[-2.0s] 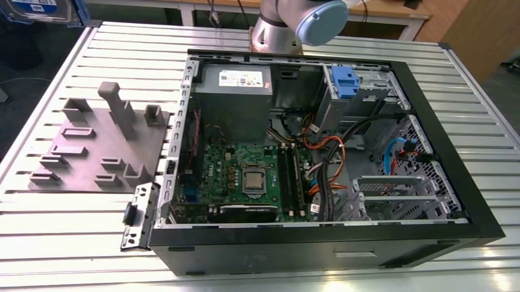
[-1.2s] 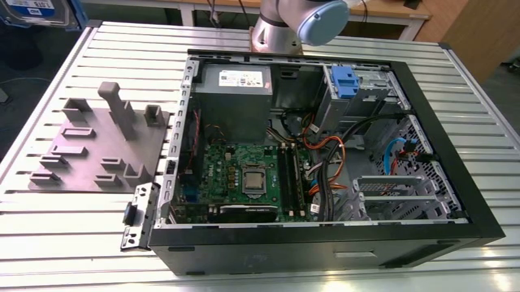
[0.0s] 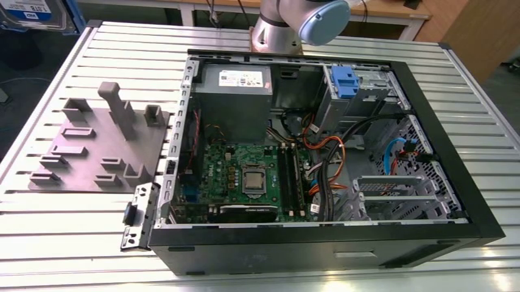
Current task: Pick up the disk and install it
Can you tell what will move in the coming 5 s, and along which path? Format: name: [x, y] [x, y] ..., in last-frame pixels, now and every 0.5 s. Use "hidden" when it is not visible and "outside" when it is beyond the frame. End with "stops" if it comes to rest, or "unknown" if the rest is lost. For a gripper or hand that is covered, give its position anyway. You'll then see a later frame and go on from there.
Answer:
hard disk in blue caddy: [37, 7] [38, 8] [39, 8] [40, 8] [41, 8] [43, 8] [44, 9] [45, 9] [47, 10] stops

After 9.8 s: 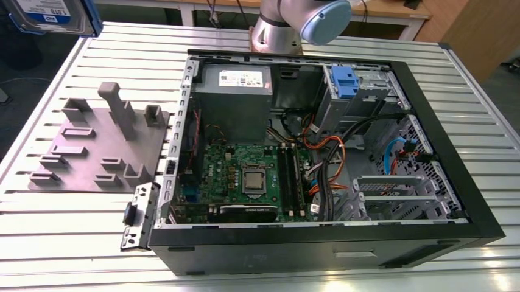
hard disk in blue caddy: [54, 10] [55, 10] [56, 10] [57, 10] [58, 10] [58, 10] [59, 10] [60, 10] [62, 10] stops

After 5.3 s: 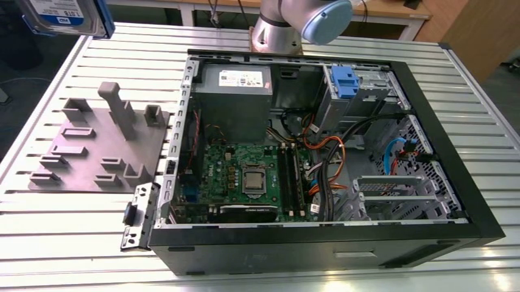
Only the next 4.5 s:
hard disk in blue caddy: [67, 11] [68, 11] [70, 11] [71, 11] [72, 11] [73, 11] [74, 11] stops

